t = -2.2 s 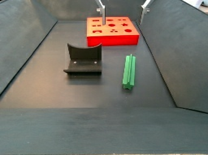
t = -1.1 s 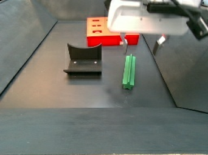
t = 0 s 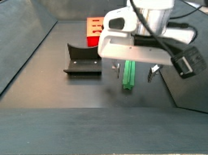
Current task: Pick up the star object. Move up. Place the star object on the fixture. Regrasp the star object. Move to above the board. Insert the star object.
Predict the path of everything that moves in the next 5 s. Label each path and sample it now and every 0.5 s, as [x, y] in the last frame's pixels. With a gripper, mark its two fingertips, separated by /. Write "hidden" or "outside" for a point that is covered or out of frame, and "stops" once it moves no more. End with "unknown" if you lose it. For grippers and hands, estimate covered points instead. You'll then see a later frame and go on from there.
green star-shaped peg: [129, 72] [132, 72] [133, 72] [133, 72] [133, 72] [133, 72] [133, 72] [133, 71] [133, 70] [136, 57] [140, 43]
gripper: [119, 77]/[146, 81] [119, 82]/[145, 86] [126, 84]/[138, 85] [126, 84]/[138, 85] [126, 84]/[138, 85] [126, 84]/[138, 85] [126, 83]/[138, 85] [125, 83]/[137, 85] [126, 81]/[138, 83] [128, 70]/[141, 72] [130, 58]/[144, 60]

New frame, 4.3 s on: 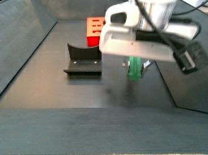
green star-shaped peg: [135, 63] [138, 49] [141, 35] [135, 26] [122, 20] [110, 17] [101, 15] [91, 10] [88, 21] [85, 32] hidden
gripper: [128, 73]/[140, 75] [129, 63]/[142, 65] [132, 47]/[147, 49] [133, 32]/[148, 33] [116, 27]/[129, 28] [104, 25]/[116, 26] [93, 24]/[106, 24] [84, 21]/[98, 21] [76, 20]/[90, 20] [78, 37]/[91, 36] [80, 53]/[90, 53]

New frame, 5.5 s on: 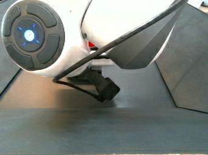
gripper: [79, 63]/[89, 63] [70, 57]/[94, 56] [67, 41]/[94, 40] [65, 19]/[92, 17] outside outside outside outside outside outside [71, 13]/[97, 11]

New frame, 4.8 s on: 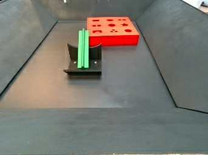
green star-shaped peg: [83, 49] [83, 49] [83, 49] [86, 45] [90, 35] [95, 18] [98, 4] [100, 0] hidden hidden hidden
gripper: [69, 4]/[96, 1] [72, 25]/[97, 23] [74, 39]/[96, 37] [81, 43]/[91, 42] [85, 31]/[96, 30] [88, 13]/[100, 12] outside outside outside outside outside

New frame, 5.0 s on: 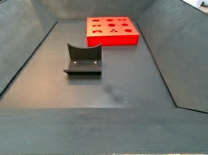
green star-shaped peg: hidden hidden [118, 0] [119, 0] [120, 0] [123, 2] [125, 5] [126, 8] [127, 9] stops
gripper: outside outside outside outside outside outside outside outside stops

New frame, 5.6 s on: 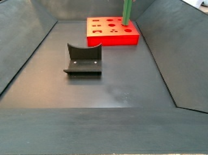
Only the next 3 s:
gripper: outside/[133, 0] outside/[132, 1] outside/[132, 1] outside/[132, 1] outside/[132, 1] outside/[135, 1] [128, 2]/[135, 4]

